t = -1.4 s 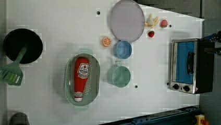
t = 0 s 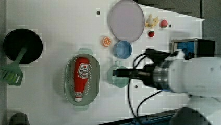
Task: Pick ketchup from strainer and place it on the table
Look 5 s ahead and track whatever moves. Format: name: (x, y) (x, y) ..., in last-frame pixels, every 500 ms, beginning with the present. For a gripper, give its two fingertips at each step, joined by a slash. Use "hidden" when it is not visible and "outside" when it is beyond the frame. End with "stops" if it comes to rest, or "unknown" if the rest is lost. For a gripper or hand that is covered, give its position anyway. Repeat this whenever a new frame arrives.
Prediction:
red ketchup bottle: (81, 78) (81, 78) (81, 78) (81, 78) (81, 76) (97, 69) (121, 58) (149, 50) (164, 56) (158, 62) (145, 64)
robot gripper: (116, 72)/(113, 73) (92, 74)/(89, 74) (82, 81)/(77, 81) (78, 80)/(73, 80) (78, 78)/(74, 78) (94, 69)/(91, 69) (117, 57)/(114, 57) (145, 47)/(147, 52) (161, 53)/(166, 61) (156, 59)/(161, 67) (144, 60)/(152, 68)

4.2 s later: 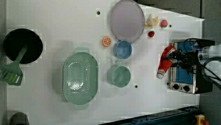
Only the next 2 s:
red ketchup bottle: (166, 61) (154, 63) (142, 64) stops
robot gripper: (164, 58)/(168, 66) (152, 59)/(158, 67) (143, 60)/(151, 68) (166, 52)/(174, 62) (212, 42)/(216, 58)

